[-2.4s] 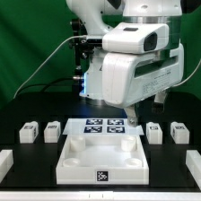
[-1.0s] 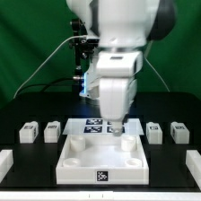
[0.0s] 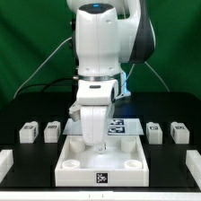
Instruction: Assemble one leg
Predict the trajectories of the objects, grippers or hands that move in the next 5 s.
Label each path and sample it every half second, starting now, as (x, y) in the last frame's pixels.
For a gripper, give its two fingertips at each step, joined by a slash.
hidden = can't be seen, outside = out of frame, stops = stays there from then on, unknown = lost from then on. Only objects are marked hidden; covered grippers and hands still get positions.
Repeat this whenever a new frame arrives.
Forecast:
white square tabletop: (102, 160) (97, 162) (106, 165) (137, 169) (148, 171) stops
gripper: (101, 151)/(103, 144) (101, 148)/(102, 147) (101, 148)/(102, 147) (133, 154)/(134, 153) (146, 158)/(145, 156) (145, 159)/(145, 156) (146, 165)/(144, 150) (146, 166)/(144, 150) (148, 146)/(153, 133) (170, 132)/(191, 123) (172, 125)/(199, 121)

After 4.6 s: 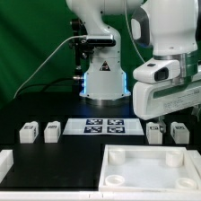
white table leg with tags: (180, 133) (180, 133) (180, 133) (180, 133) (180, 133) (182, 133) (184, 133) (182, 123) (185, 105) (190, 106) (189, 111)
gripper: (169, 132)/(192, 124) (171, 123)/(199, 119) (168, 120)/(195, 117) (169, 129)/(196, 128) (172, 134)/(199, 134) (180, 134)/(192, 134) (180, 134)/(192, 134) (174, 121)/(188, 120) (176, 108)/(191, 106) (176, 105)/(194, 102) (179, 102)/(197, 99)

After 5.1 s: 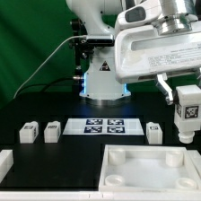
white table leg with tags: (188, 112) (192, 142) (192, 152) (191, 158) (189, 163) (191, 163) stops
gripper: (178, 102)/(197, 100) (181, 133)/outside (184, 144)/outside (179, 146)/(198, 143) (179, 155)/(198, 152) (180, 156)/(199, 153) (170, 157)/outside (170, 157)/outside (172, 152)/outside (172, 156)/outside (179, 157)/outside

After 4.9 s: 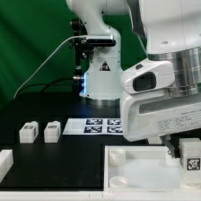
white table leg with tags: (192, 163) (191, 164) (190, 164) (191, 164) (193, 165) (193, 165) (196, 165) (195, 166) stops
gripper: (179, 157)/outside (180, 157)/(199, 154) (182, 154)/(198, 156) (194, 155)/outside (182, 156)/outside (170, 161)/outside (186, 157)/outside (189, 154)/outside (199, 156)/outside (188, 154)/outside (176, 156)/outside

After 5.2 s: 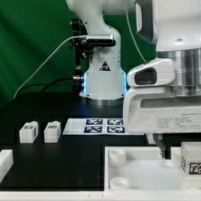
gripper: (172, 159)/outside (182, 158)/outside (190, 156)/outside (195, 156)/outside (179, 154)/outside (169, 160)/outside (179, 159)/outside (186, 155)/(199, 162) (195, 156)/(195, 165) (188, 153)/(199, 171) (182, 151)/outside

